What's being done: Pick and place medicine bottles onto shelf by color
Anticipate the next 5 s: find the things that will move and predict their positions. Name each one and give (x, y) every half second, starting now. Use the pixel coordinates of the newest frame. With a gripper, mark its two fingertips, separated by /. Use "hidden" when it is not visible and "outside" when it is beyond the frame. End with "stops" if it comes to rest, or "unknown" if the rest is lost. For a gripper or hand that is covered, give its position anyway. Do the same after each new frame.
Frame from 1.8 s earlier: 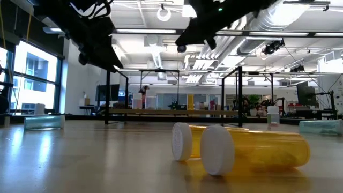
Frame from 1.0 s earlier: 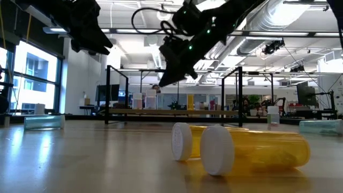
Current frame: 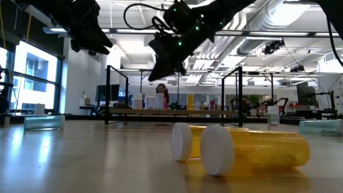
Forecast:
clear bottle with white cap: (151, 100) (151, 100) (151, 100) (148, 100) (144, 100) (140, 100) stops
robot's right gripper: (149, 79)/(149, 79) (157, 78)/(157, 78) (162, 99)/(162, 99) (156, 101)/(156, 101) (149, 103)/(149, 103) (144, 97)/(144, 97) (148, 99)/(148, 99) (147, 89)/(147, 89) (144, 97)/(144, 97) (141, 100)/(141, 100) (139, 97)/(139, 97)

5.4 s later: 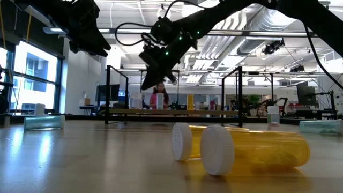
robot's right gripper: (142, 88)/(143, 88) (155, 66)/(155, 66) (188, 48)/(188, 48) (235, 31)/(235, 31) (284, 22)/(284, 22) outside outside outside outside outside outside

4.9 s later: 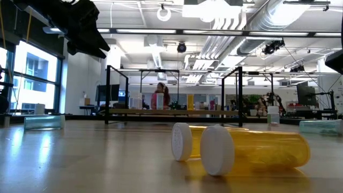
light green pill bottle: hidden (305, 86) (218, 59) (182, 42) (181, 35) (175, 51) (166, 72) (159, 91) (159, 100) stops
robot's right gripper: outside outside/(324, 83) (210, 46)/(209, 51) (179, 34)/(181, 38) (182, 30)/(185, 33) (175, 44)/(178, 46) (164, 71)/(167, 73) (157, 86)/(159, 88) (157, 94)/(160, 95) stops

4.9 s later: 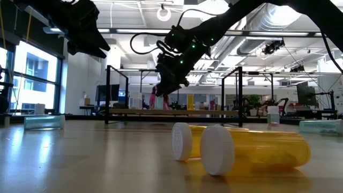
light blue pill bottle: (44, 122) (44, 122) (44, 122) (44, 122) (44, 122) (44, 122) (44, 122) (54, 120) (69, 117) (105, 78) (145, 29)
robot's left gripper: (106, 57)/(110, 51) (106, 57)/(109, 51) (106, 57)/(109, 50) (104, 57)/(105, 48) (83, 78)/(84, 69) (54, 102)/(55, 99) (39, 118)/(39, 119) (33, 127)/(32, 130) (50, 126)/(50, 127) (125, 90)/(124, 86) (161, 34)/(160, 28)
robot's right gripper: (157, 96)/(160, 96) (156, 95)/(161, 96) (159, 85)/(163, 86) (173, 54)/(174, 58) (182, 41)/(183, 47) (184, 42)/(185, 48) (184, 43)/(185, 48) (186, 43)/(187, 49) (204, 22)/(204, 30) outside/(223, 10) outside

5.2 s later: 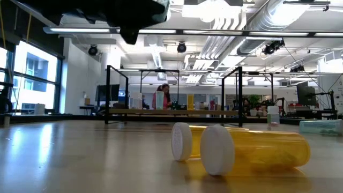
light blue pill bottle: (161, 10) (167, 6) (167, 6) (168, 6) (170, 6) (172, 6) (179, 12) (190, 22) (200, 32) (200, 49) (200, 67)
robot's left gripper: (166, 17)/(165, 11) (172, 12)/(171, 7) (172, 13)/(171, 7) (172, 13)/(171, 7) (172, 14)/(172, 8) (171, 19)/(172, 8) (169, 17)/(170, 4) (166, 18)/(166, 5) stops
robot's right gripper: outside outside outside outside outside outside outside outside (198, 26)/(199, 29) (196, 55)/(199, 57) (197, 65)/(200, 67)

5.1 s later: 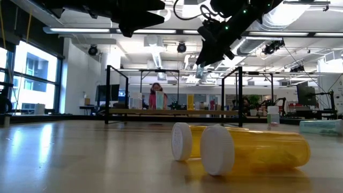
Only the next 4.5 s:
light blue pill bottle: (200, 70) (200, 91) (199, 99) stops
robot's left gripper: (164, 19)/(165, 7) (164, 19)/(165, 7) (164, 19)/(165, 7) (164, 20)/(164, 8) (164, 22)/(164, 10) (164, 22)/(164, 10) (163, 24)/(163, 12) (160, 35)/(161, 27) (146, 32)/(147, 23) (145, 34)/(145, 25)
robot's right gripper: (196, 65)/(199, 67) (196, 89)/(199, 90) (195, 93)/(199, 94) (192, 97)/(196, 98) (192, 98)/(196, 99) (193, 99)/(198, 100) (189, 83)/(194, 85) (189, 62)/(193, 66) (187, 83)/(188, 83) (184, 96)/(184, 96)

